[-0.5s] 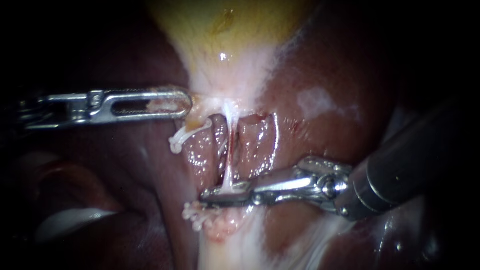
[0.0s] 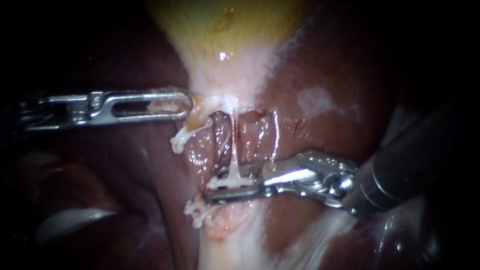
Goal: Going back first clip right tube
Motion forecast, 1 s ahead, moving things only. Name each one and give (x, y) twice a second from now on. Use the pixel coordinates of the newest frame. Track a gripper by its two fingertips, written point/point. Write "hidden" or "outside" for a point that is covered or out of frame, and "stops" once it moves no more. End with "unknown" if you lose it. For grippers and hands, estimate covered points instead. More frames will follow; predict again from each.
right gripper: (215, 170)/(204, 199) (242, 165)/(228, 200) (270, 139)/(268, 184)

